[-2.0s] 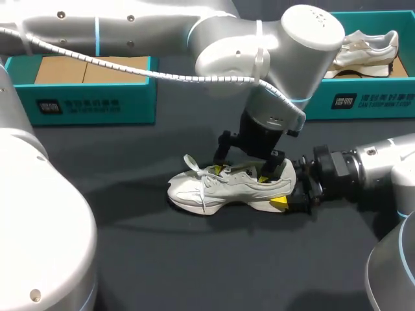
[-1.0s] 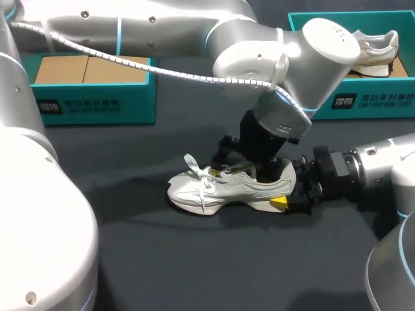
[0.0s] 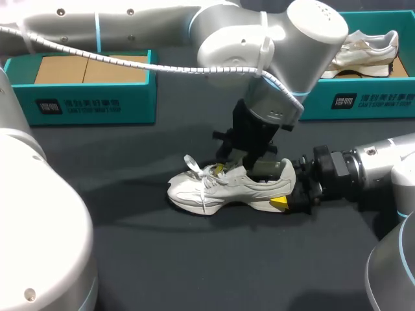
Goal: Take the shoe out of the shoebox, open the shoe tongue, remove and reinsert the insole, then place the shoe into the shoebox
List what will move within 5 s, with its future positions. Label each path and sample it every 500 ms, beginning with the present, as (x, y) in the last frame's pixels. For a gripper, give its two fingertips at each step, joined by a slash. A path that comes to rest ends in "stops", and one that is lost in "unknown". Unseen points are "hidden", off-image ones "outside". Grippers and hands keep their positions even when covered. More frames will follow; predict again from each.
robot's left gripper: (221, 170)/(236, 173) (231, 169)/(233, 169) (207, 169)/(209, 169) (183, 180)/(186, 180) (168, 188)/(184, 186) (164, 191)/(181, 189) (181, 167)/(201, 168) (216, 145)/(224, 148) (236, 153)/(236, 154) (241, 161)/(241, 161) (252, 160)/(252, 160)

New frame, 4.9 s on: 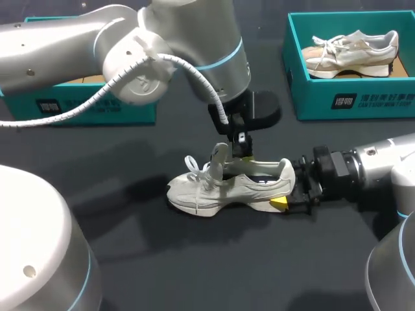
robot's left gripper: (250, 160)/(250, 160) (254, 167)/(254, 167) (252, 175)/(252, 175) (244, 188)/(244, 188) (239, 187)/(238, 198) (240, 185)/(239, 195) (249, 185)/(248, 190) (245, 190)/(244, 197) (239, 191)/(239, 200) (239, 192)/(239, 193) (235, 182)/(235, 183)

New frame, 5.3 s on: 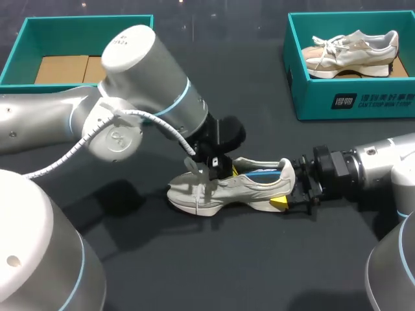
blue insole: (233, 184) (234, 181) (235, 177) (237, 179) (237, 180) (237, 180) (238, 178) (238, 177) (238, 177) (238, 176) (244, 170)
robot's left gripper: (234, 178)/(234, 179) (232, 174)/(232, 174) (238, 171)/(238, 171) (244, 160)/(247, 174) (251, 161)/(255, 178) (262, 165)/(265, 182) (267, 164)/(269, 172) (267, 160)/(267, 162) (266, 157)/(270, 171) (264, 163)/(266, 170) (272, 157)/(273, 159)

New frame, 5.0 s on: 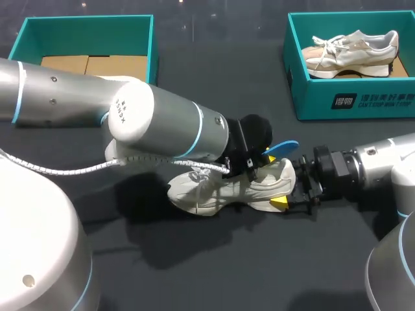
blue insole: (244, 170) (253, 160) (262, 150) (270, 139) (258, 137) (253, 140) (241, 150) (232, 159) (227, 166) (222, 174) (219, 171)
robot's left gripper: (272, 157)/(273, 159) (287, 140)/(288, 142) (289, 135)/(290, 137) (293, 123)/(294, 124) (277, 120)/(278, 121) (268, 118)/(269, 119) (253, 121)/(253, 122) (242, 133)/(242, 134) (238, 138)/(238, 140) (232, 147)/(232, 148) (230, 145)/(230, 146)

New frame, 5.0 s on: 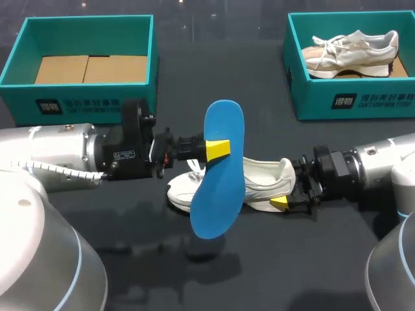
robot's right gripper: (271, 202)/(266, 177) (271, 202)/(266, 177) (278, 201)/(275, 174) (287, 197)/(284, 168) (291, 193)/(290, 164) (287, 185)/(286, 155) (286, 182)/(285, 152) (272, 170)/(269, 140) (256, 172)/(253, 143) (250, 181)/(245, 153) (245, 182)/(240, 164)

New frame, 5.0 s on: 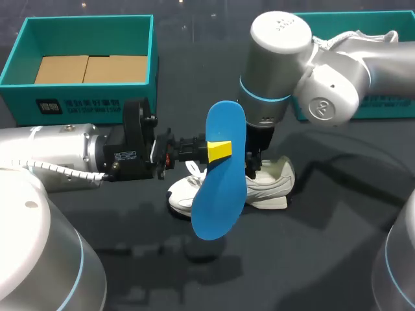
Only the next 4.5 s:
white sneaker: (231, 186) (231, 185) (240, 177) (250, 172) (249, 173) (249, 174) (241, 178) (236, 182) (235, 186) (234, 189)
robot's right gripper: (245, 182)/(240, 164) (239, 178)/(239, 177) (248, 171)/(248, 170) (261, 162)/(261, 162) (258, 162)/(258, 162) (257, 160)/(258, 159) (251, 167)/(252, 167) (251, 174)/(252, 174) (248, 181)/(249, 181) (247, 187)/(248, 187)

